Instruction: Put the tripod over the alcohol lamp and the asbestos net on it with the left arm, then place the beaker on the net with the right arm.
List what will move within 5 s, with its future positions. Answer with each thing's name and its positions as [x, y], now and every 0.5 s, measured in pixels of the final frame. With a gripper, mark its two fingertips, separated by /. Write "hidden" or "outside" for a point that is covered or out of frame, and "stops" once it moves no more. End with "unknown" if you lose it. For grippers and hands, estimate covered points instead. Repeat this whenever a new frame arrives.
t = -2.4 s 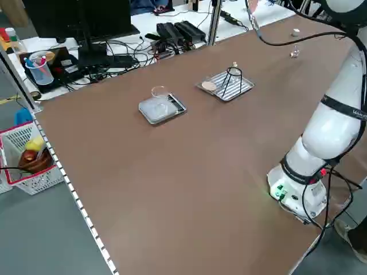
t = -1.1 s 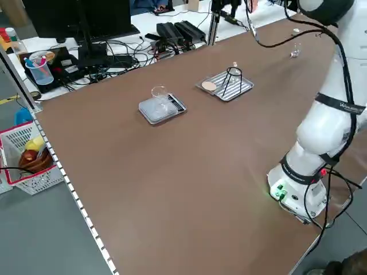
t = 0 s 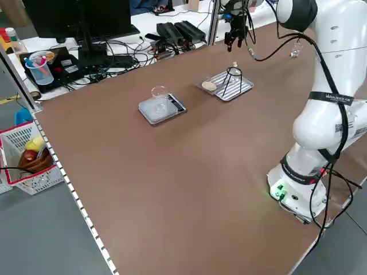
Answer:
glass alcohol lamp: [235, 73] [235, 73] [235, 73] [235, 73] [235, 73] [235, 73] [234, 73] [234, 72] [234, 71] [243, 66] [253, 61]
robot's left gripper: [238, 47]/[229, 51] [240, 57]/[232, 61] [239, 63]/[231, 66] [238, 66]/[231, 69] [237, 67]/[231, 70] [236, 68]/[231, 70] [235, 68]/[232, 70] [235, 68]/[232, 69] [235, 64]/[232, 66] [237, 57]/[234, 59] [253, 52]/[250, 54]

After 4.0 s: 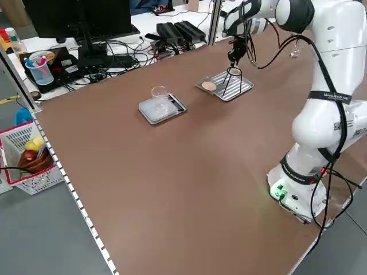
glass alcohol lamp: [234, 71] [243, 66] [253, 61] [262, 58] [273, 62] [272, 67] [271, 70] stops
robot's left gripper: [235, 64]/[232, 66] [237, 57]/[234, 59] [253, 52]/[250, 54] [265, 52]/[263, 54] [274, 57]/[272, 58] [275, 62]/[273, 64] [273, 65]/[271, 67] [274, 61]/[269, 64] [271, 45]/[267, 49] [252, 46]/[247, 49] [239, 61]/[233, 63]

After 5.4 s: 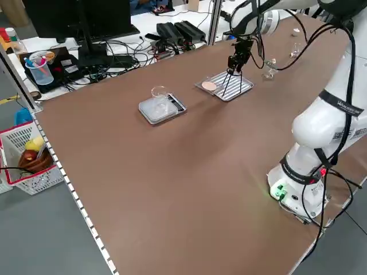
black wire tripod: [233, 80] [233, 80] [233, 80] [233, 80] [234, 80] [235, 79] [234, 79] [234, 78] [235, 75] [246, 67] [257, 59]
robot's left gripper: [237, 72]/[231, 74] [236, 75]/[231, 78] [236, 71]/[232, 74] [236, 75]/[231, 78] [234, 76]/[233, 78] [234, 77]/[233, 77] [234, 76]/[232, 77] [234, 78]/[232, 79] [233, 74]/[232, 75] [243, 53]/[243, 53] [255, 51]/[255, 51]

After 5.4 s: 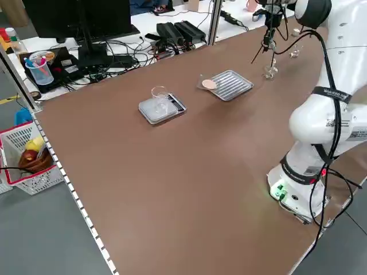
black wire tripod: [265, 52] [276, 53] [275, 58] [274, 63] [273, 64] stops
robot's left gripper: [265, 51]/[265, 51] [276, 51]/[276, 51] [276, 58]/[275, 59] [274, 61]/[274, 62] [275, 64]/[275, 64] [274, 64]/[274, 65] [273, 65]/[273, 65] [273, 65]/[272, 66] [273, 64]/[272, 66] [272, 58]/[271, 63] [271, 49]/[269, 53]
robot's right gripper: outside outside outside outside outside outside outside outside outside [301, 2]/[312, 5] [299, 11]/[311, 15]

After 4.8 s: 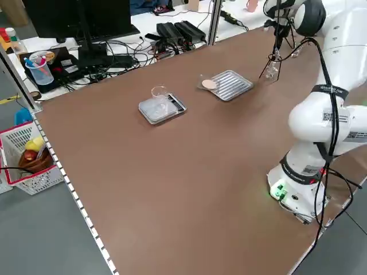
robot's left gripper: [274, 55]/[272, 60] [252, 43]/[249, 48] [216, 44]/[209, 50] [200, 58]/[191, 64] [193, 67]/[182, 75] [200, 73]/[187, 83] [199, 75]/[189, 84] [201, 77]/[192, 86] [204, 79]/[196, 86] [203, 81]/[197, 87] [202, 82]/[198, 86]
robot's right gripper: [299, 6]/[311, 10] [298, 18]/[310, 22] [298, 29]/[309, 34] [297, 35]/[307, 41] [297, 35]/[306, 42] [298, 38]/[307, 45] [297, 44]/[306, 49] stops

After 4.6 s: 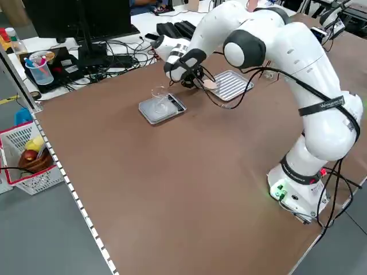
asbestos wire net: [210, 84] [211, 84] [212, 84] [212, 84] [211, 76] hidden hidden hidden hidden hidden hidden
robot's left gripper: [202, 82]/[197, 87] [202, 83]/[199, 86] [201, 84]/[200, 85] [201, 84]/[201, 84] [201, 75]/[201, 75] [207, 58]/[207, 58] [223, 42]/[223, 42] [244, 38]/[244, 38] [256, 50]/[256, 50] [263, 53]/[263, 53] [265, 55]/[265, 56]
robot's right gripper: [295, 46]/[305, 52] [294, 45]/[304, 51] [293, 45]/[303, 51] [293, 47]/[299, 50] [293, 47]/[299, 51] [292, 45]/[298, 48] [290, 39]/[296, 42] [288, 32]/[294, 35] [287, 30]/[293, 33] [286, 28]/[293, 31] [283, 27]/[290, 30]

